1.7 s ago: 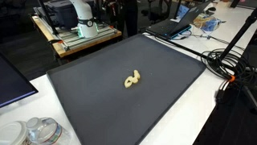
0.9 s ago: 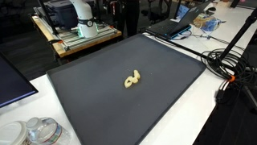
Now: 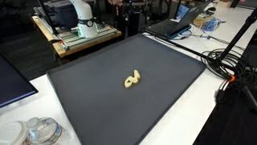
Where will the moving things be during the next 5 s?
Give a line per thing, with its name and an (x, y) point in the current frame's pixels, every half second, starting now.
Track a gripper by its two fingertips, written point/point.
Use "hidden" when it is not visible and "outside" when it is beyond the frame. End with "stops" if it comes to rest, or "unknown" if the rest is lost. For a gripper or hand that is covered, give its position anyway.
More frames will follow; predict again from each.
gripper: (129, 25)/(145, 24) (133, 40)/(150, 41) (132, 56)/(148, 58) (132, 57)/(148, 60) (132, 62)/(148, 64) (131, 70)/(144, 72) (133, 74)/(141, 75) (133, 76)/(139, 77) (136, 76)/(136, 77) stops

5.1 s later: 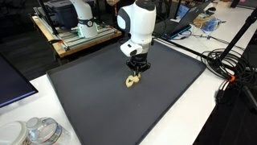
gripper: (136, 75)/(137, 75) (136, 75)/(137, 75) (136, 75)/(137, 75) (133, 73)/(142, 75) (132, 69)/(147, 72) (138, 62)/(153, 65) (141, 53)/(154, 59) (144, 53)/(157, 60) (145, 56)/(156, 64) (145, 56)/(156, 63) (143, 56)/(153, 63)

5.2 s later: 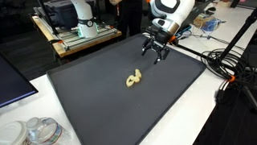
gripper: (143, 56)/(154, 64) (138, 54)/(151, 63) (131, 54)/(146, 61) (126, 55)/(142, 61) (123, 65)/(140, 69) (119, 75)/(136, 76) (117, 86)/(134, 86) (111, 82)/(127, 81) (109, 70)/(123, 66) (114, 59)/(128, 54) (123, 48)/(137, 42)

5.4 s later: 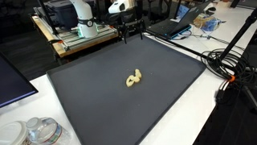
gripper: (127, 43)/(141, 39) (133, 32)/(149, 32) (147, 23)/(162, 24) (145, 43)/(160, 46) (137, 60)/(152, 62) (133, 70)/(147, 72) (130, 76)/(143, 76) (134, 76)/(141, 76) (139, 75)/(141, 75) stops

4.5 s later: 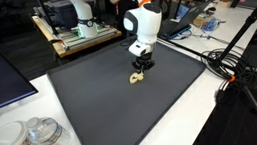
gripper: (140, 74)/(142, 74) (140, 73)/(141, 74) (140, 73)/(141, 74) (139, 73)/(140, 73) (138, 73)/(141, 73) (133, 69)/(144, 71) (135, 59)/(149, 62) (140, 51)/(153, 56) (145, 50)/(157, 56) (147, 48)/(159, 55) (152, 44)/(165, 54)

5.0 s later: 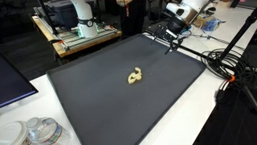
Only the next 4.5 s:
gripper: (152, 44)/(165, 54) (150, 54)/(165, 63) (140, 60)/(155, 68) (131, 69)/(148, 74) (127, 76)/(145, 78) (121, 89)/(140, 87) (116, 95)/(133, 90) (113, 93)/(130, 88) (116, 84)/(131, 78) (114, 72)/(125, 64)

